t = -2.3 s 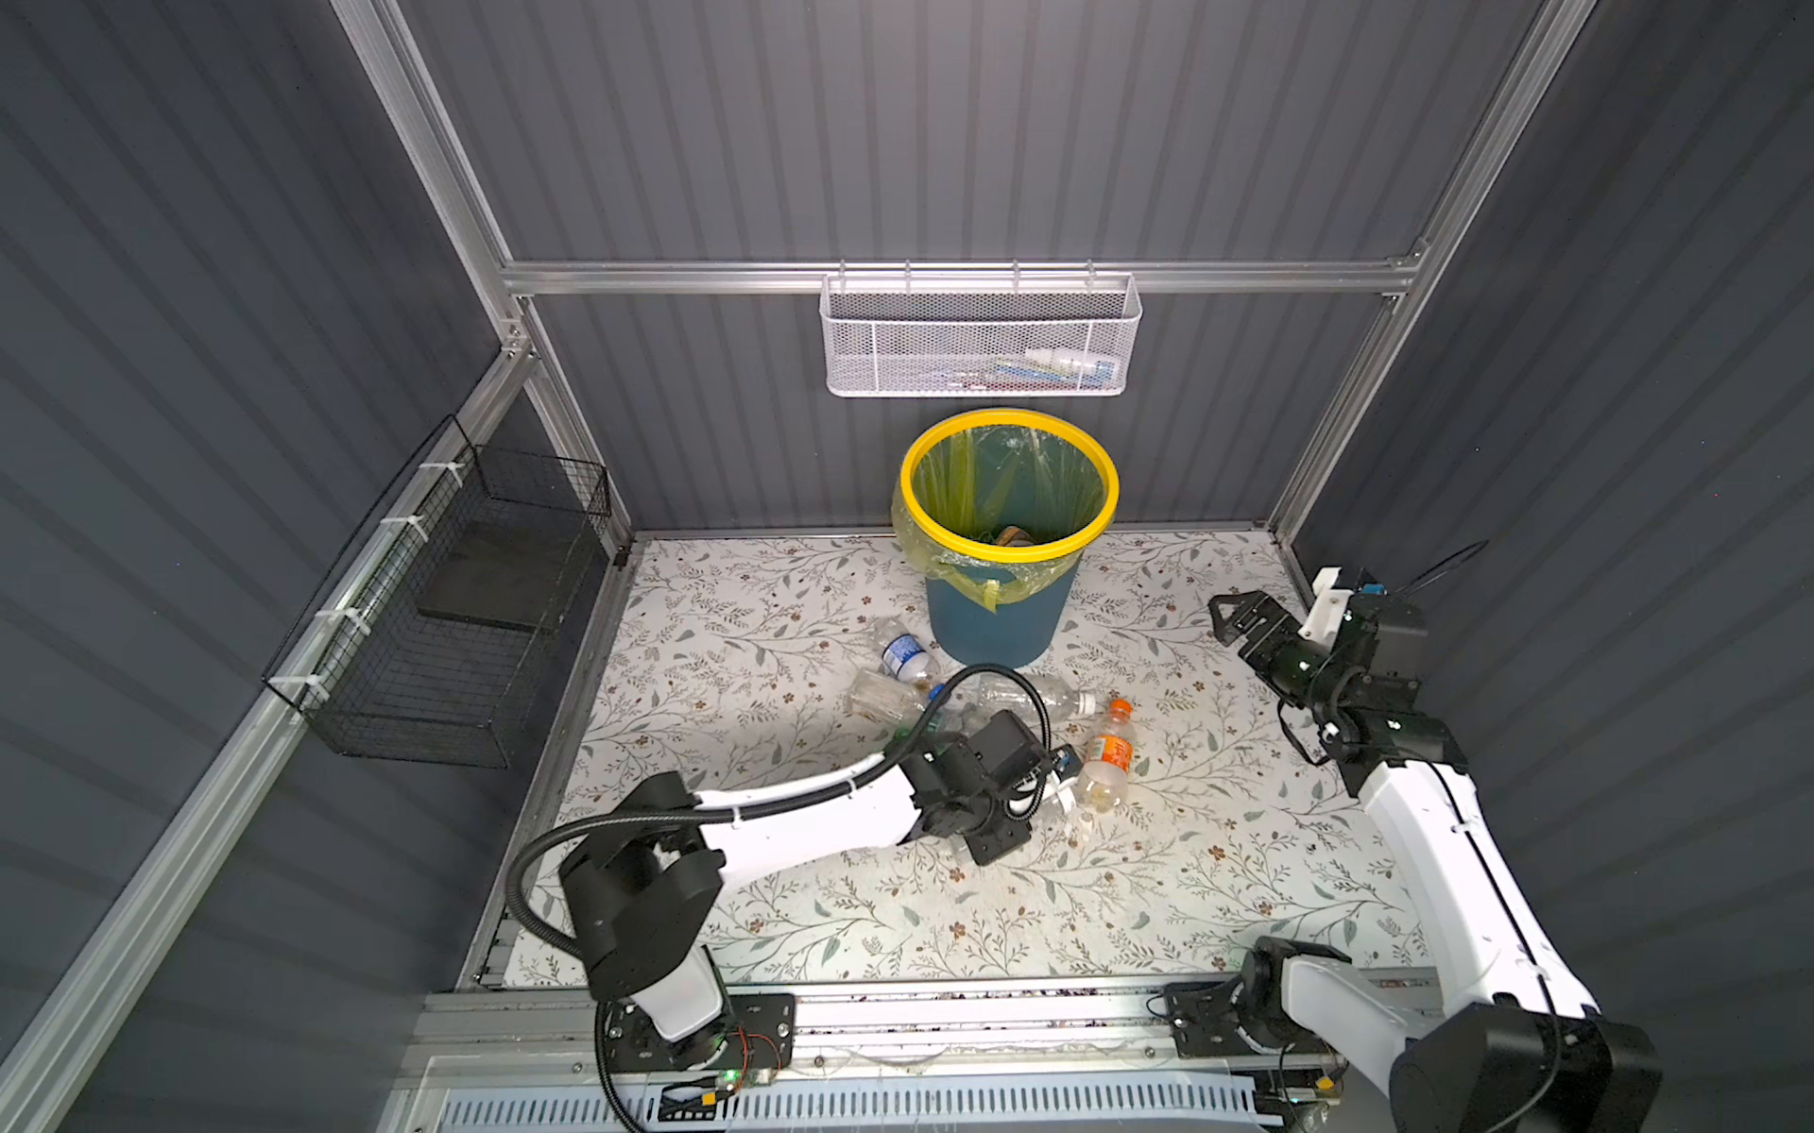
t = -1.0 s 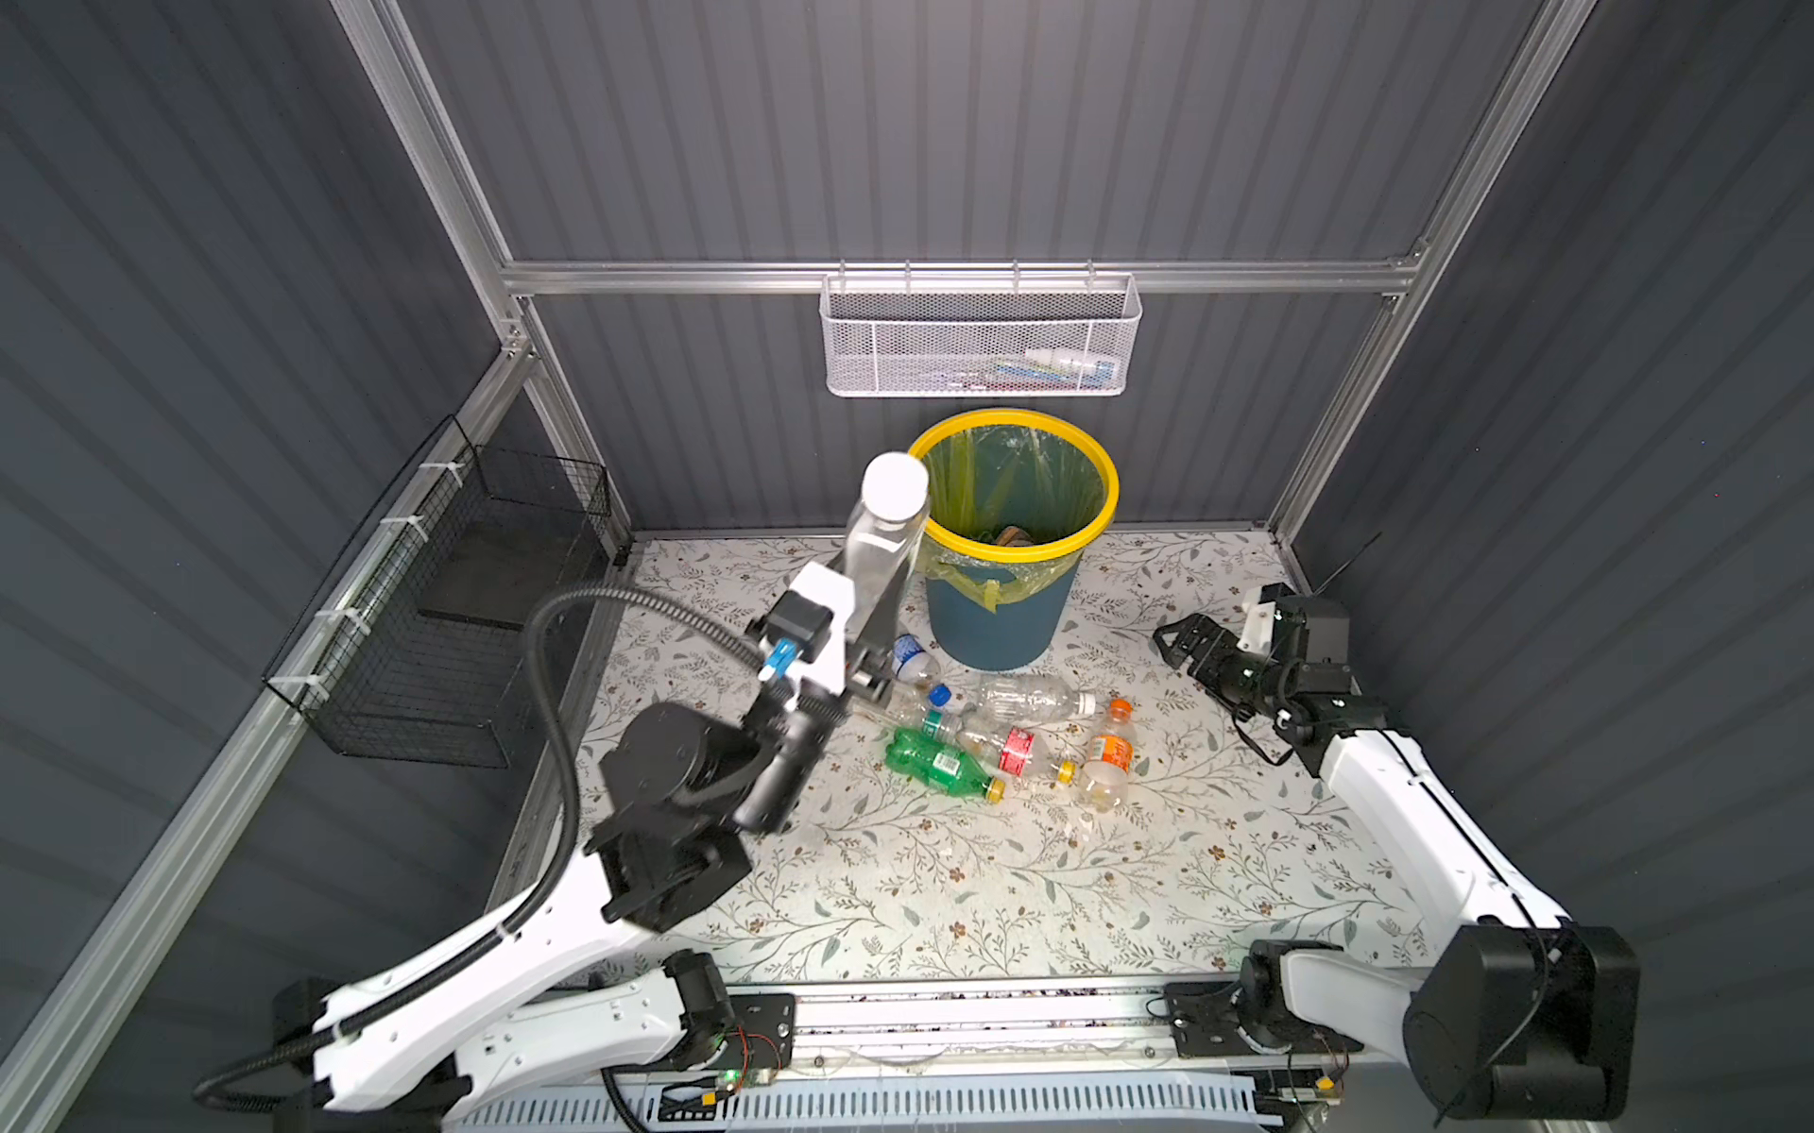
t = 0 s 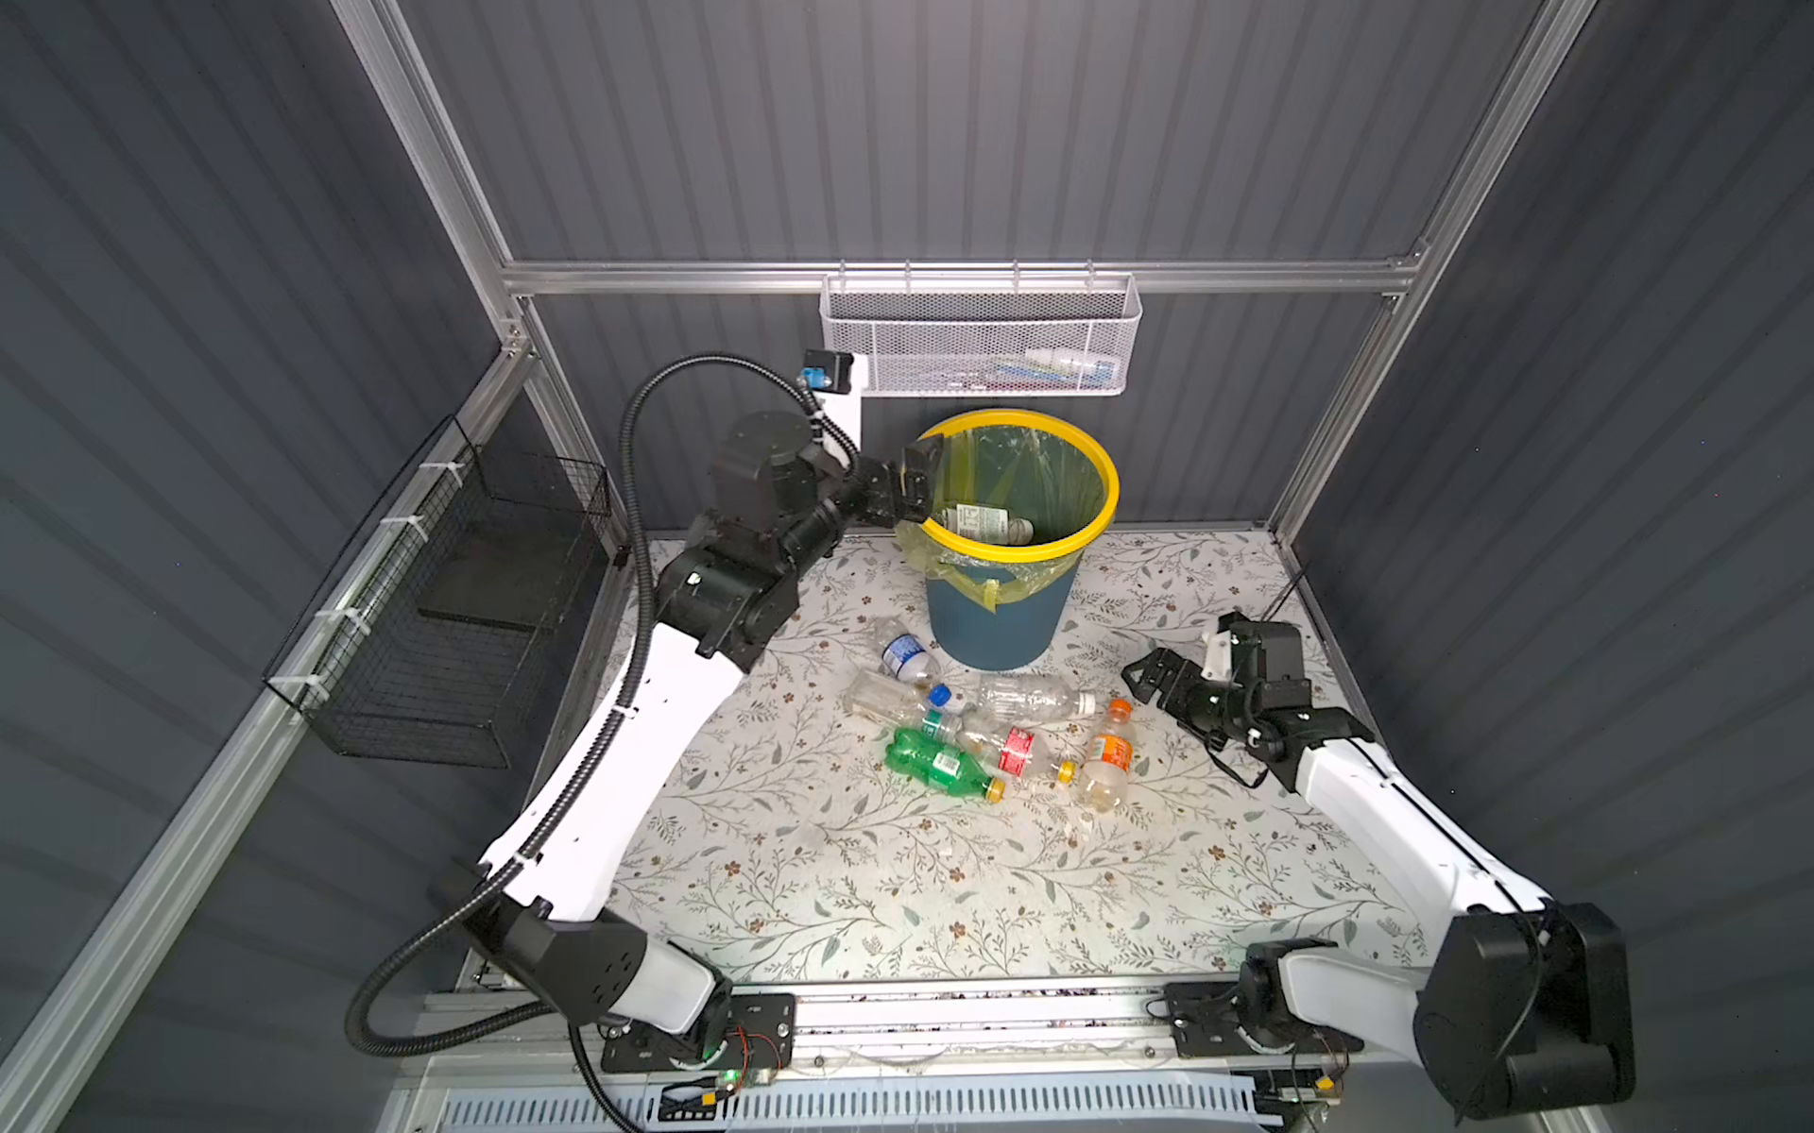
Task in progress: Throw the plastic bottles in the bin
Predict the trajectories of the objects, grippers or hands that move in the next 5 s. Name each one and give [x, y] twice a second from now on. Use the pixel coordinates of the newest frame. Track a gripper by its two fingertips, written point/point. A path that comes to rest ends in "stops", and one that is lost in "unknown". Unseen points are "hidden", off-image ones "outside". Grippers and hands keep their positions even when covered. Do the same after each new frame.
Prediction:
orange-capped bottle: [1111, 753] [1111, 753] [1112, 753] [1116, 751] [1140, 725] [1212, 676] [1279, 565] [1148, 531] [1015, 533] hidden hidden
left gripper: [935, 453]/[933, 516] [868, 577]/[868, 628] [850, 626]/[850, 674] [854, 636]/[854, 684] [858, 641]/[858, 687] [863, 653]/[861, 700] [869, 665]/[860, 716] [892, 701]/[874, 749] [922, 747]/[894, 788] [948, 785]/[913, 815] [966, 793]/[927, 819]
right gripper: [1125, 668]/[1142, 700] [1108, 697]/[1104, 728] [1105, 712]/[1097, 745] [1110, 713]/[1099, 744] [1134, 700]/[1127, 733] [1194, 670]/[1197, 717] [1252, 565]/[1260, 629] [1188, 481]/[1200, 540] [1147, 466]/[1160, 516] [1218, 540]/[1230, 589] [1216, 550]/[1230, 598]

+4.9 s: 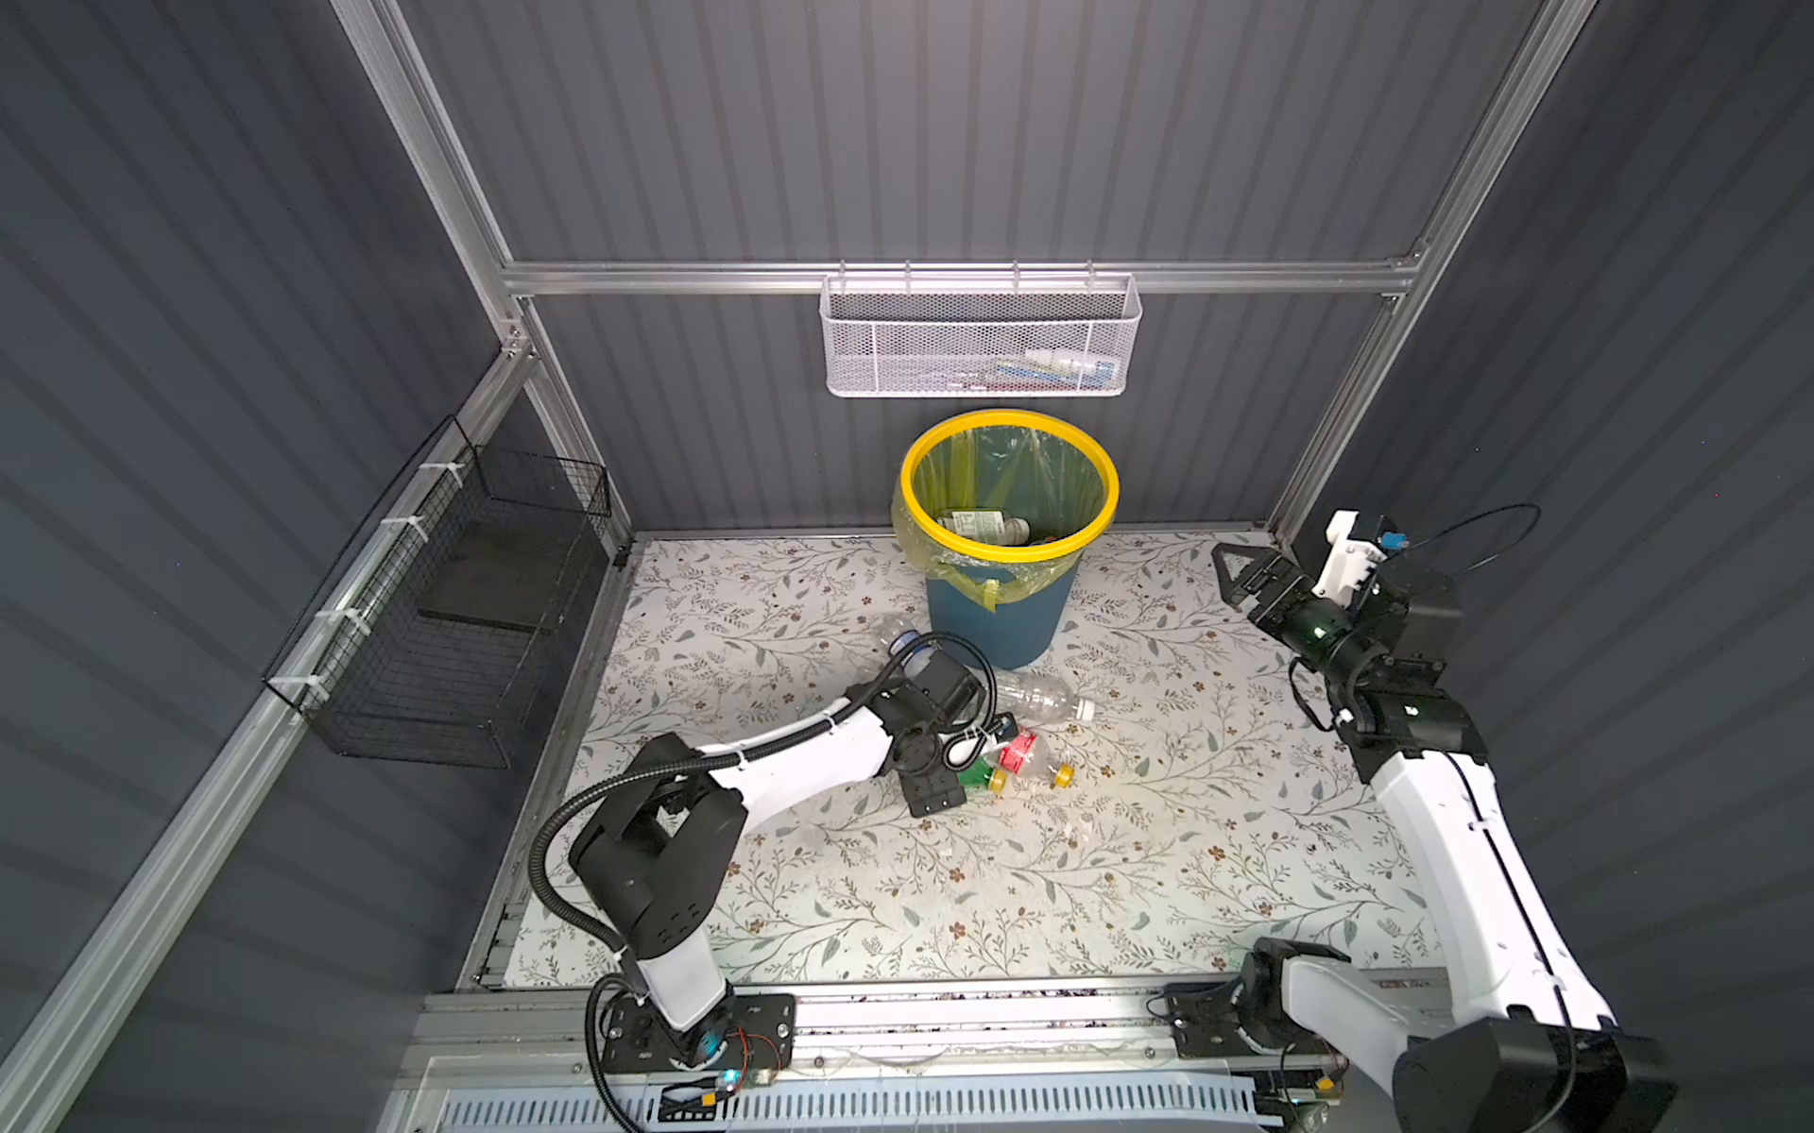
green bottle: [947, 770] [943, 789] [941, 794] [939, 784] [891, 735] [826, 670] [875, 588] [966, 548] [1009, 530] stops
left gripper: [964, 785]/[927, 813] [965, 795]/[925, 821] [962, 793]/[922, 822] [954, 791]/[915, 826] [888, 749]/[888, 774] [800, 692]/[855, 702] [836, 598]/[885, 612] [900, 534]/[913, 577] [898, 558]/[898, 615] [837, 659]/[843, 715] [831, 666]/[837, 722]
right gripper: [1216, 550]/[1230, 598] [1215, 556]/[1229, 603] [1210, 571]/[1225, 616] [1197, 608]/[1213, 648] [1162, 636]/[1181, 672] [1120, 661]/[1142, 693] [1101, 663]/[1122, 696] [1088, 676]/[1107, 708] [1051, 699]/[1069, 732] [990, 729]/[1010, 765] [977, 741]/[998, 778]

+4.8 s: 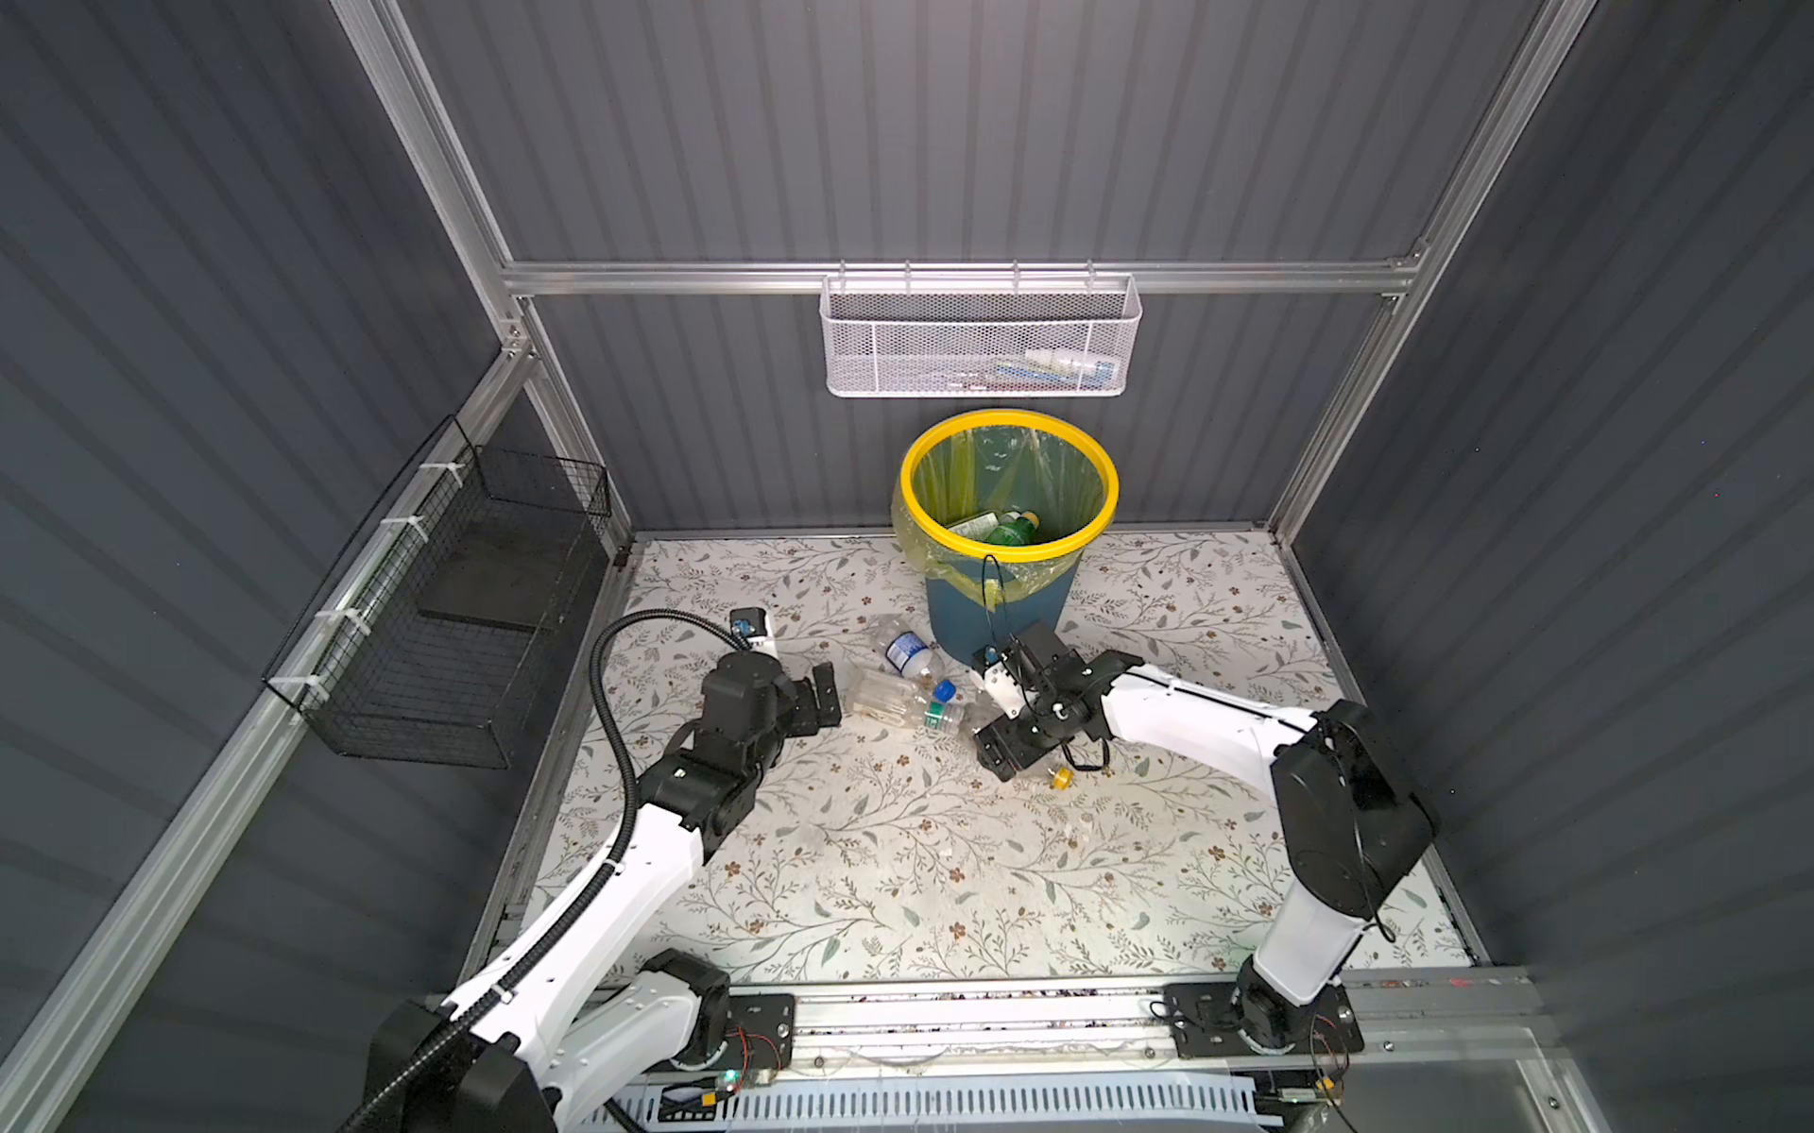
red-labelled bottle with yellow cap: [1015, 751] [1015, 753] [1037, 737] [1066, 717] [1210, 637] [1117, 323] [1054, 409] [991, 495] [978, 513] stops
left gripper: [830, 666]/[836, 722] [833, 666]/[838, 722] [842, 667]/[847, 721] [853, 668]/[856, 719] [865, 666]/[865, 717] [879, 654]/[879, 705] [892, 662]/[897, 708] [904, 670]/[915, 710] [907, 671]/[918, 706] [905, 678]/[912, 712] [889, 676]/[895, 714]
right gripper: [978, 739]/[998, 776] [976, 744]/[998, 781] [1005, 729]/[1030, 769] [1043, 708]/[1071, 753] [1185, 640]/[1205, 702] [1088, 317]/[1108, 391] [1108, 380]/[1124, 445] [1127, 443]/[1139, 499] [1169, 467]/[1179, 521] [1200, 472]/[1206, 529] [1205, 482]/[1208, 535]

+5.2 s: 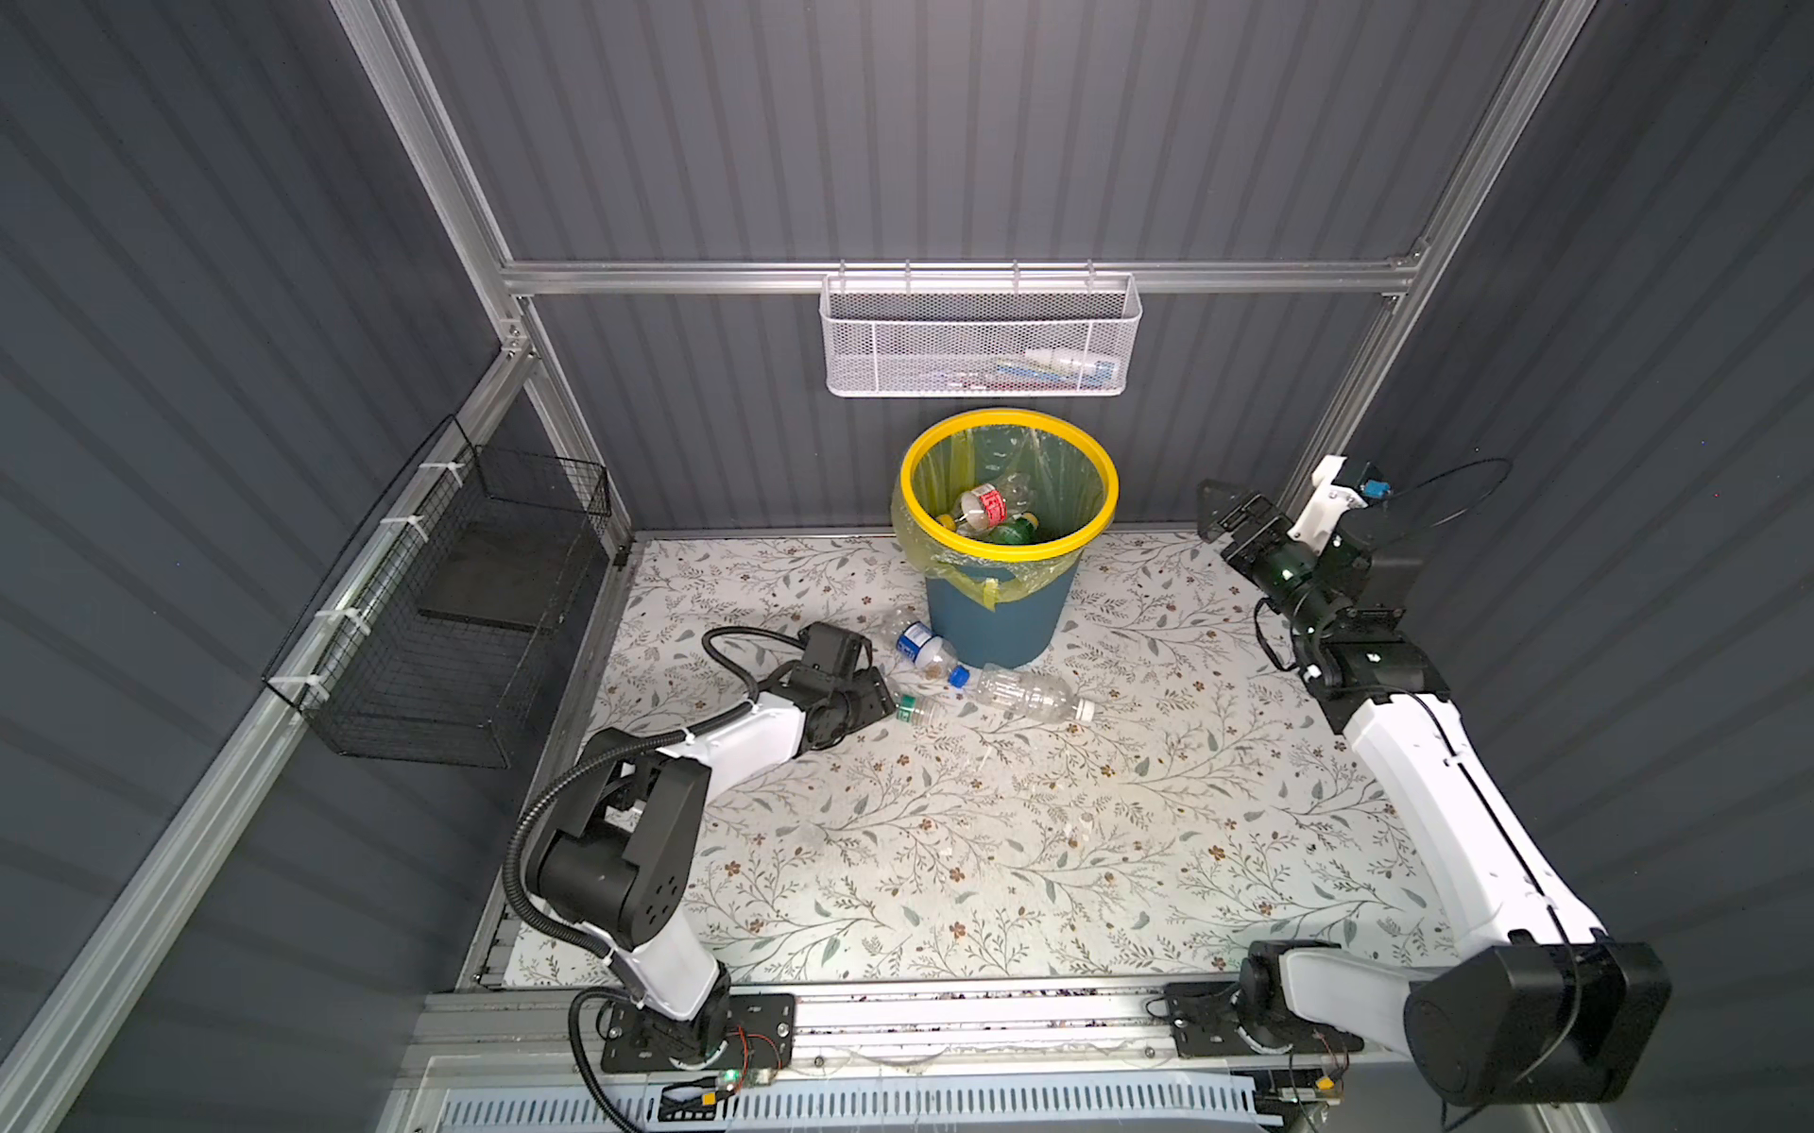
clear bottle with green neck band: [876, 694] [873, 694] [873, 694] [868, 696] [857, 697] [851, 693] [843, 683] [825, 647] [895, 557] [1040, 470] [1036, 513]
left gripper: [881, 674]/[887, 714] [876, 661]/[890, 701] [884, 657]/[893, 694] [887, 659]/[891, 698] [882, 665]/[880, 705] [875, 662]/[868, 702] [863, 651]/[857, 694] [841, 619]/[838, 672] [888, 547]/[879, 604] [989, 476]/[978, 524] [881, 508]/[878, 565]
right gripper: [1205, 487]/[1207, 538] [1202, 490]/[1205, 538] [1194, 503]/[1199, 549] [1192, 508]/[1197, 553] [1188, 515]/[1194, 558] [1184, 521]/[1191, 563] [1173, 566]/[1183, 604] [1149, 657]/[1163, 688] [1124, 675]/[1138, 707] [1100, 677]/[1111, 711] [1074, 680]/[1087, 714]

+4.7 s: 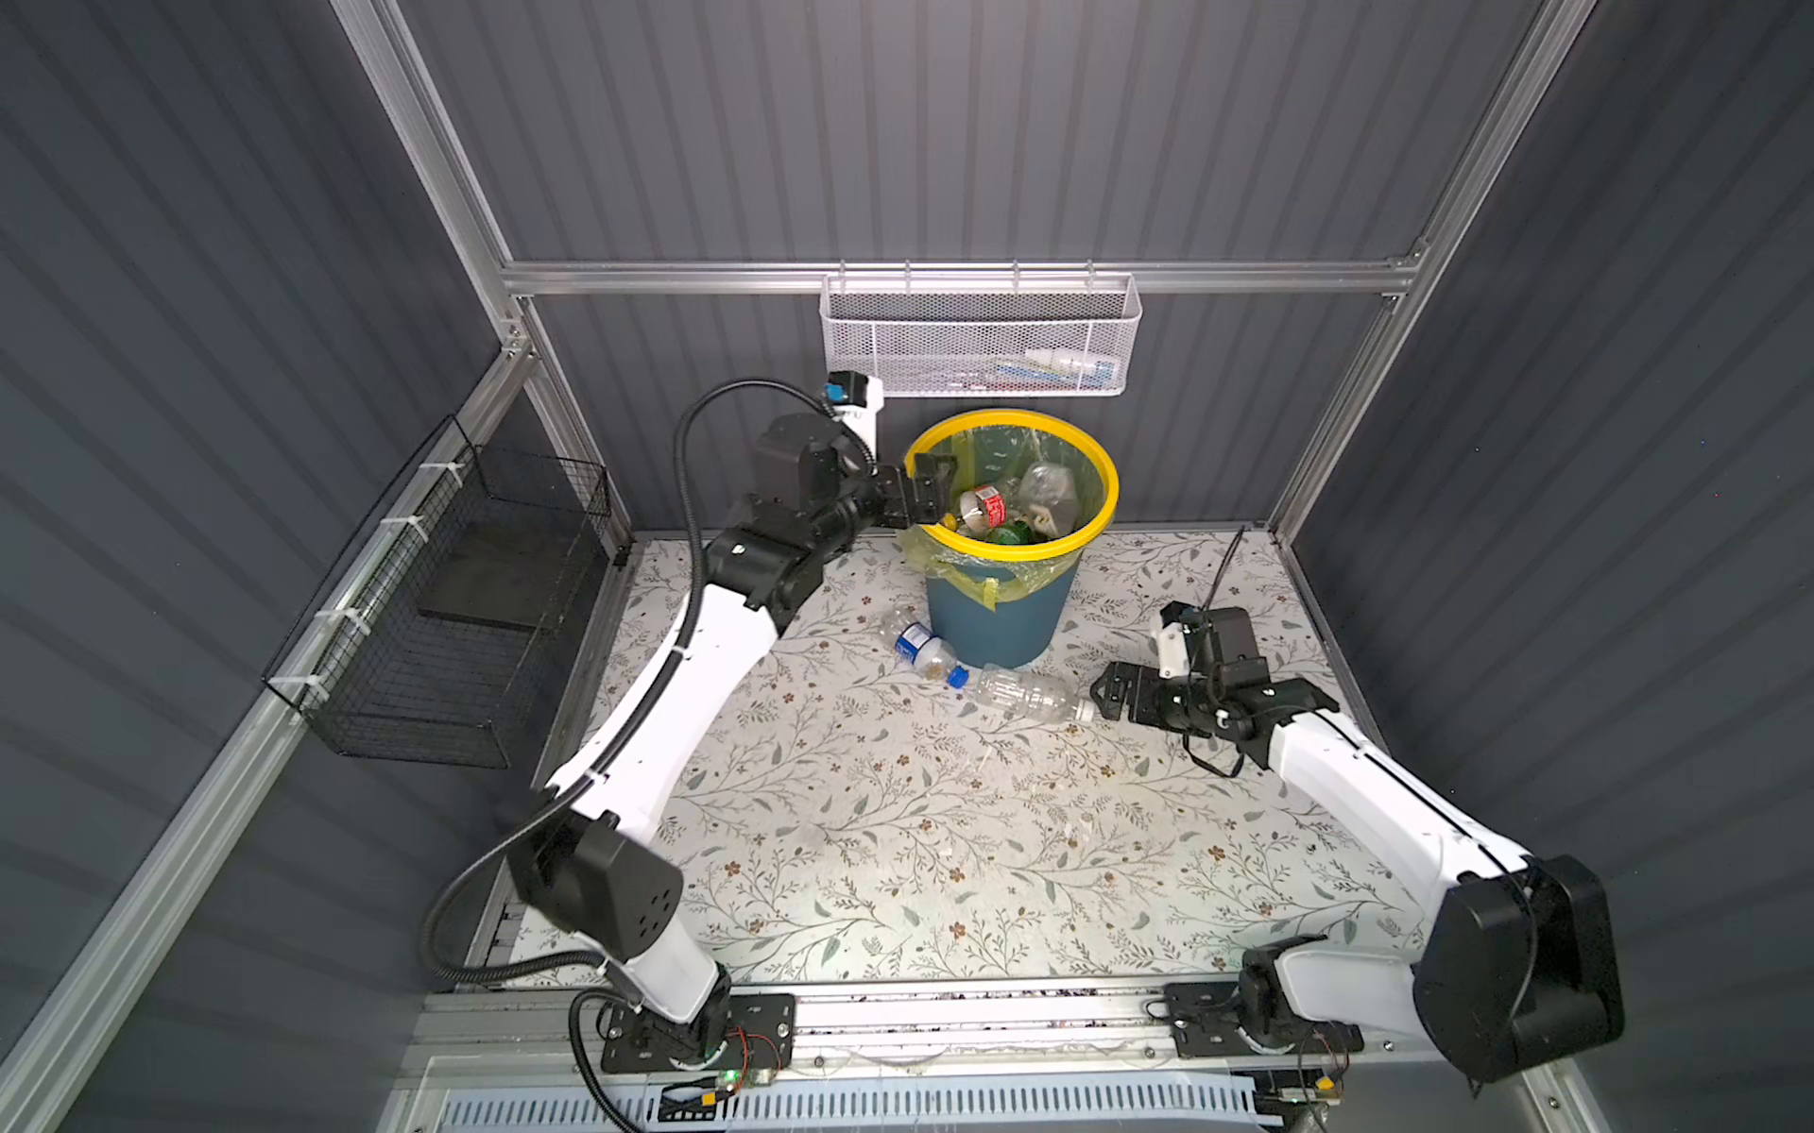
unlabelled clear bottle: [1035, 700] [1035, 700] [1035, 700] [1035, 700] [1035, 700] [1045, 704] [1099, 672] [1196, 542] [1117, 459] [997, 483] [974, 501]
left gripper: [952, 459]/[944, 516] [833, 541]/[833, 598] [819, 581]/[822, 629] [825, 583]/[826, 631] [829, 588]/[829, 635] [829, 597]/[830, 643] [831, 603]/[833, 649] [837, 602]/[836, 647] [862, 611]/[860, 656] [897, 622]/[900, 664] [916, 619]/[920, 658]
right gripper: [1094, 680]/[1105, 714] [1060, 680]/[1074, 714] [1026, 705]/[1049, 739] [1020, 709]/[1045, 741] [1022, 709]/[1048, 742] [1035, 720]/[1065, 755] [1079, 696]/[1112, 743] [1154, 564]/[1179, 635] [1117, 464]/[1135, 528] [1092, 452]/[1106, 503] [1121, 482]/[1131, 532]

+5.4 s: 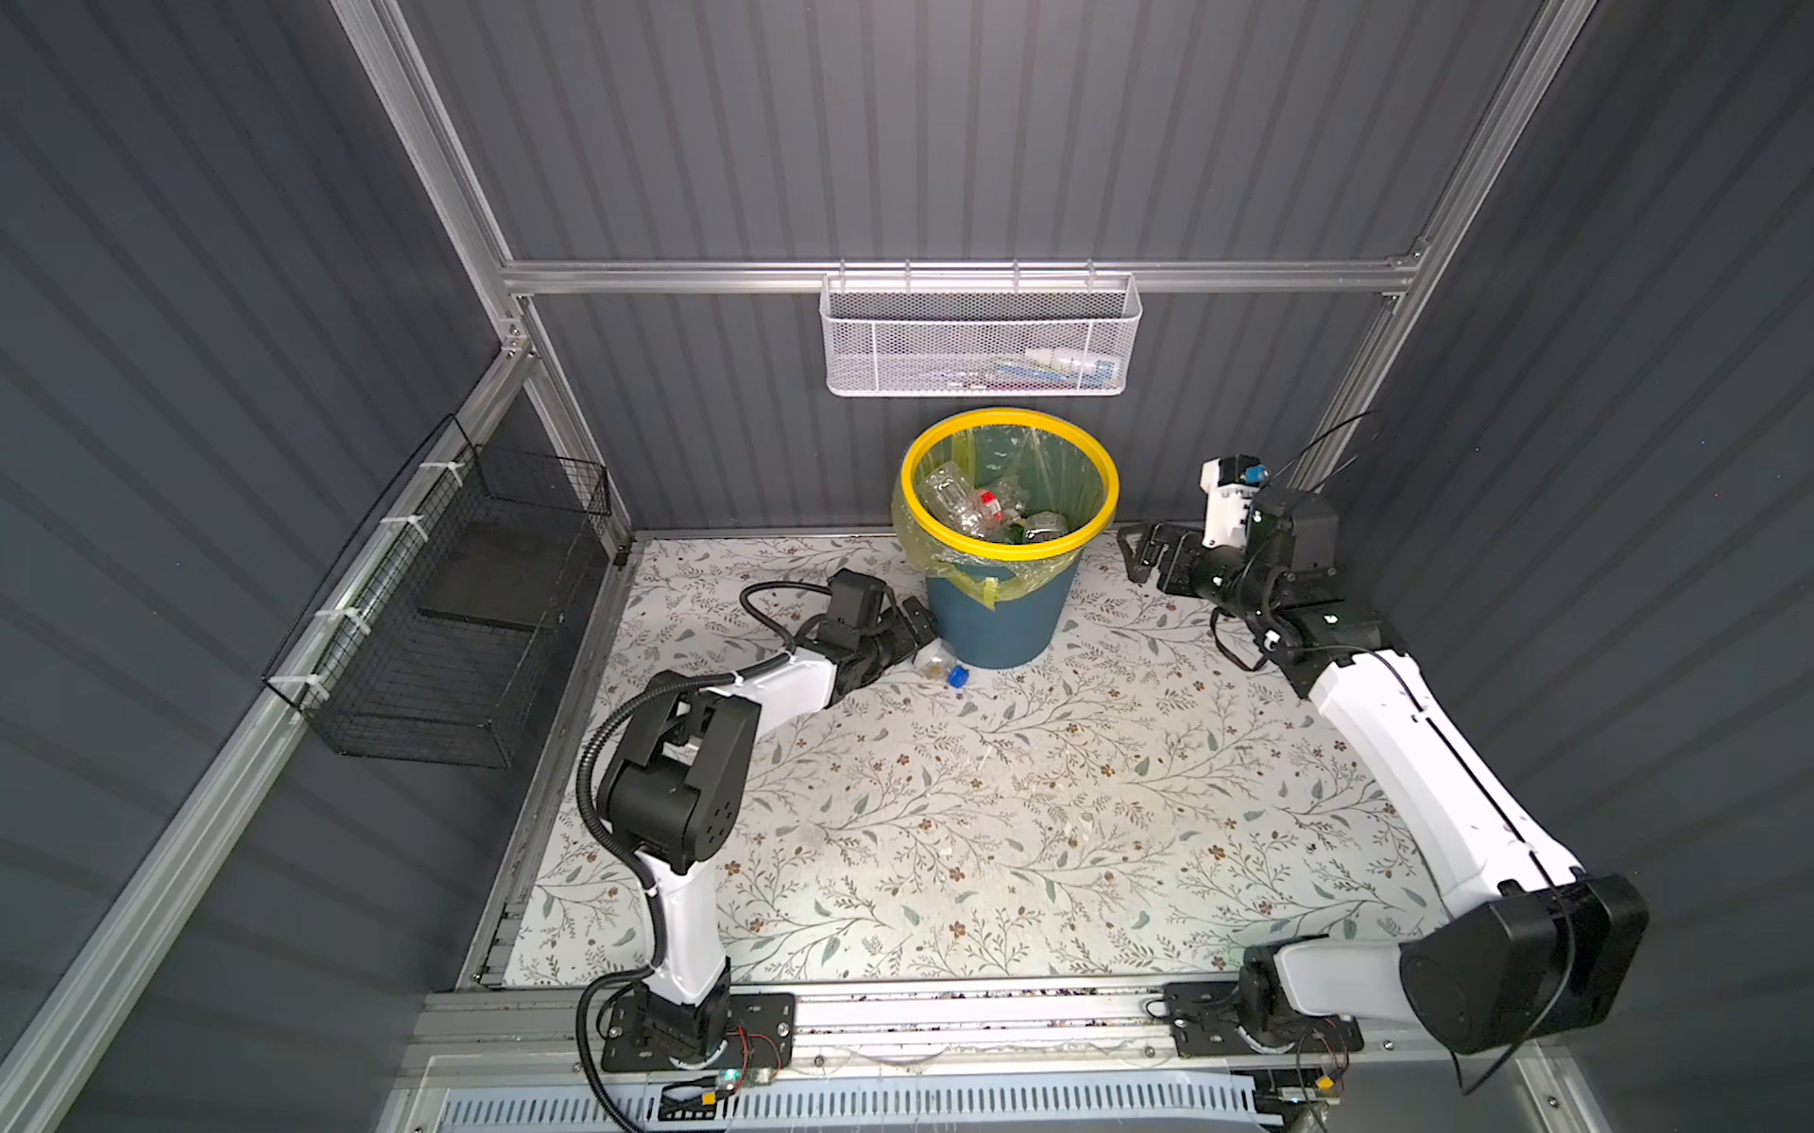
blue-labelled bottle: [930, 654] [913, 666] [897, 678] [884, 683] [863, 659] [833, 612] [886, 381] [967, 449] [1005, 486] stops
left gripper: [924, 612]/[927, 651] [916, 626]/[915, 664] [907, 640]/[903, 677] [901, 649]/[896, 688] [878, 642]/[872, 682] [853, 606]/[845, 663] [941, 356]/[914, 429] [905, 403]/[889, 469] [834, 556]/[837, 609] [782, 664]/[790, 706] [764, 689]/[770, 729]
right gripper: [1120, 530]/[1131, 578] [1129, 547]/[1142, 594] [1139, 565]/[1152, 611] [1139, 578]/[1154, 620] [1133, 603]/[1147, 642] [1131, 615]/[1145, 651] [1126, 609]/[1140, 646] [1121, 621]/[1135, 656] [1137, 636]/[1144, 672] [1193, 659]/[1181, 694] [1210, 677]/[1193, 711]

